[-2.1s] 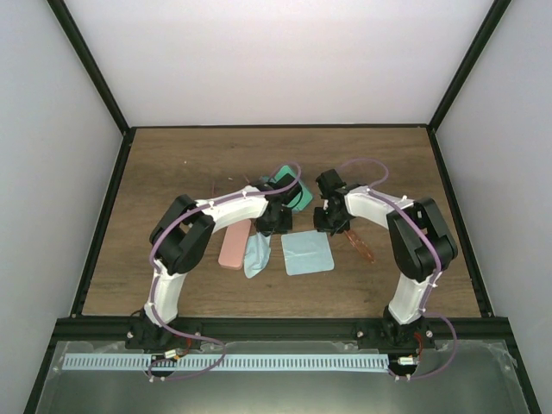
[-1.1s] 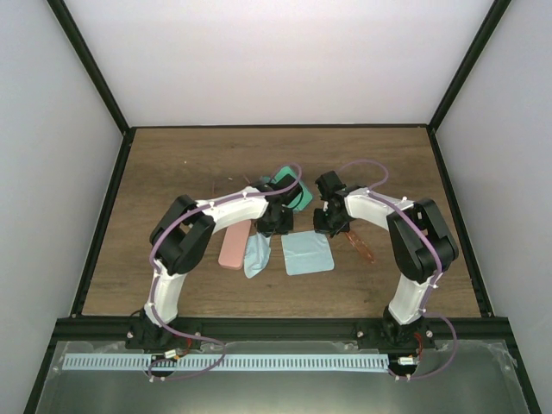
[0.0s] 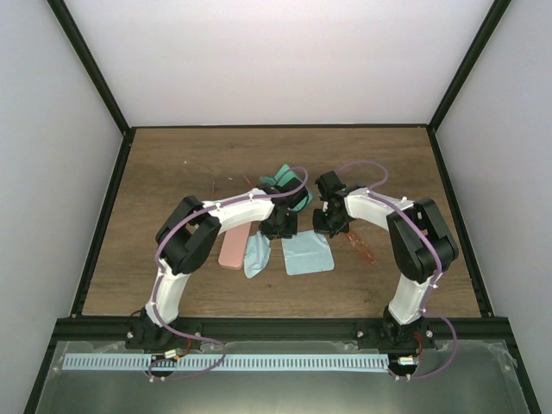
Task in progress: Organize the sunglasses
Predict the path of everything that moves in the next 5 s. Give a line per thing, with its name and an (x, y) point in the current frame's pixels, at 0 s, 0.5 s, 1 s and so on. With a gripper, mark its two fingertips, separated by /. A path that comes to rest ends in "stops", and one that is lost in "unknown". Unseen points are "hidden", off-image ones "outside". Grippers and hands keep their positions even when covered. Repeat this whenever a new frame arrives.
robot's left gripper: (281, 236)/(287, 236) (284, 236)/(284, 236) (285, 233)/(285, 233) (286, 230)/(287, 230) (287, 231)/(287, 231) (284, 235)/(285, 235) (285, 242)/(286, 242) (285, 243)/(285, 243) (286, 246)/(286, 246) (285, 251)/(285, 251) (285, 252)/(286, 252)
robot's right gripper: (321, 232)/(321, 232) (320, 232)/(320, 232) (321, 230)/(321, 230) (322, 230)/(322, 230) (324, 233)/(324, 233) (327, 238)/(327, 238) (328, 242)/(328, 242) (328, 244)/(328, 244) (328, 247)/(328, 247) (330, 252)/(330, 252) (330, 254)/(330, 254)

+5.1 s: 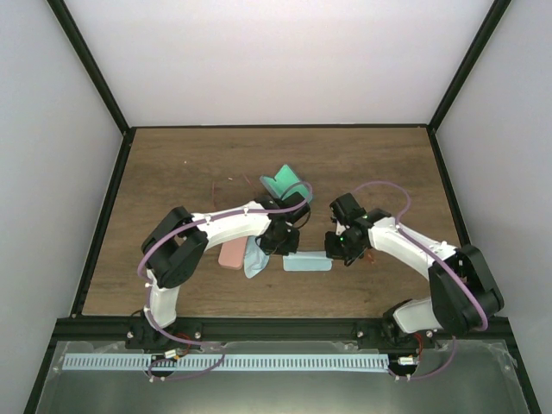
green glasses case: (287, 188) (287, 188) (287, 188) (287, 188) (287, 188) (287, 188) (285, 188) (287, 190) (294, 200) (301, 210) (308, 218)
robot's left gripper: (285, 253)/(286, 253) (284, 255)/(284, 255) (282, 256)/(283, 256) (281, 254)/(282, 254) (277, 227)/(294, 228) (262, 176)/(286, 172) (250, 173)/(274, 168) (246, 173)/(269, 169) (243, 181)/(266, 178) (250, 180)/(272, 176) (253, 190)/(274, 187)
robot's right gripper: (331, 255)/(331, 255) (332, 259)/(332, 259) (330, 260)/(334, 261) (325, 260)/(336, 261) (319, 239)/(337, 241) (293, 203)/(311, 214) (282, 194)/(292, 214) (283, 206)/(287, 214) (294, 218)/(295, 219) (319, 228)/(319, 228) (334, 233)/(334, 233)

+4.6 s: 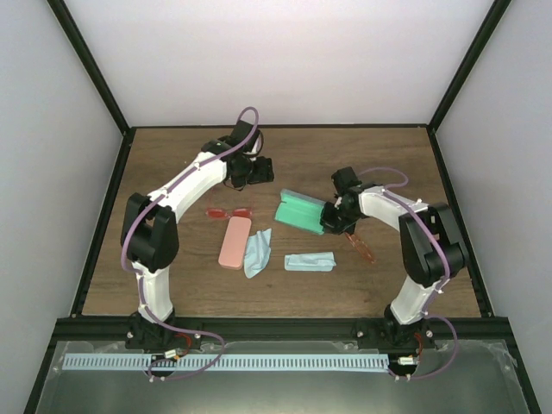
light blue cleaning cloth: (310, 262) (310, 262) (310, 262) (310, 262) (310, 262) (309, 262) (306, 261) (306, 261) (306, 261) (307, 257) (307, 248)
green glasses case: (303, 212) (310, 220) stops
robot's left gripper: (251, 180)/(272, 176) (259, 205)/(279, 204) (264, 219)/(285, 219) (275, 231)/(284, 231) (276, 249)/(288, 249) (274, 251)/(293, 251) (274, 254)/(292, 255) (278, 260)/(293, 261) (286, 262)/(293, 262) (288, 262)/(288, 262) (294, 246)/(294, 246)
robot's right gripper: (325, 229)/(325, 229) (335, 235)/(336, 235) (334, 233)/(346, 235) (331, 239)/(340, 242) (326, 258)/(337, 261) (323, 265)/(334, 267) (326, 264)/(328, 265) (326, 264)/(327, 265) (326, 265)/(327, 265) (326, 264)/(326, 264) (322, 250)/(322, 250)

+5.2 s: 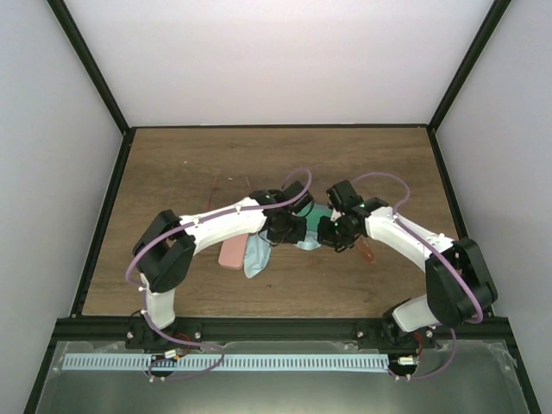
light blue cleaning cloth: (308, 241) (307, 231) (312, 224) (311, 226) (311, 224) (310, 227) stops
robot's left gripper: (296, 239)/(297, 239) (289, 226)/(290, 226) (300, 217)/(300, 217) (296, 225)/(297, 225) (293, 222)/(294, 222) (293, 221)/(294, 221) (294, 226)/(294, 226) (291, 226)/(298, 227) (287, 225)/(298, 225) (286, 219)/(305, 220) (293, 218)/(303, 219)
robot's right gripper: (320, 242)/(320, 242) (321, 235)/(321, 235) (327, 226)/(327, 226) (328, 226)/(328, 226) (329, 225)/(329, 225) (330, 229)/(330, 229) (330, 235)/(330, 235) (325, 233)/(334, 235) (325, 224)/(336, 226) (326, 217)/(339, 220) (344, 227)/(359, 231)

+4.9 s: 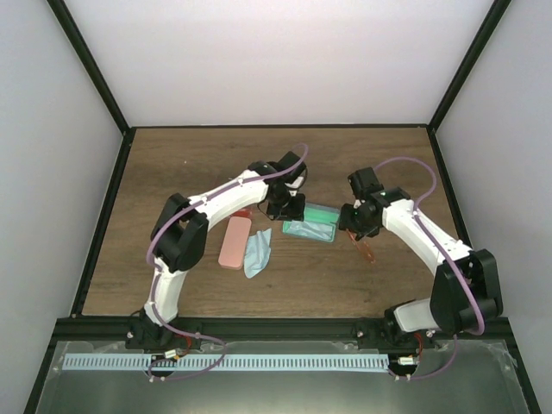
robot's left gripper: (292, 219)/(302, 219) (292, 217)/(308, 217) (292, 217)/(308, 217) (290, 220)/(306, 220) (289, 223)/(304, 223) (294, 209)/(309, 209) (295, 193)/(308, 193) (284, 198)/(297, 198) (283, 194)/(295, 194) (275, 191)/(286, 190) (274, 191)/(286, 190)
robot's right gripper: (342, 225)/(358, 228) (352, 235)/(367, 238) (356, 235)/(370, 238) (355, 239)/(360, 241) (345, 231)/(358, 238) (340, 248)/(350, 262) (345, 243)/(352, 270) (352, 240)/(354, 271) (359, 236)/(360, 258) (358, 244)/(359, 254) (364, 233)/(367, 242)

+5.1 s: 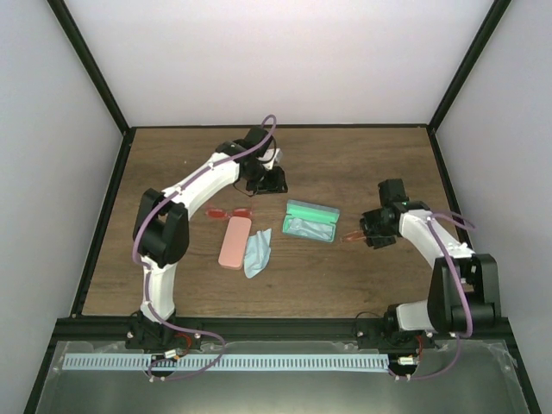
orange sunglasses: (363, 235) (335, 229) (322, 227) (312, 225) (311, 223) stops
robot's left gripper: (274, 191)/(286, 190) (272, 190)/(284, 189) (268, 194)/(280, 193) (261, 195)/(274, 194) (259, 194)/(272, 193) (262, 189)/(275, 188) (282, 211)/(282, 211) (284, 224)/(284, 224) (280, 229)/(280, 229) stops
robot's right gripper: (362, 230)/(365, 239) (333, 225)/(337, 233) (316, 225)/(318, 234) (311, 219)/(312, 229) (308, 211)/(309, 228) (314, 215)/(319, 234) (355, 243)/(355, 244) (346, 225)/(346, 225) (339, 227)/(339, 227) (333, 229)/(333, 229) (332, 230)/(332, 230)

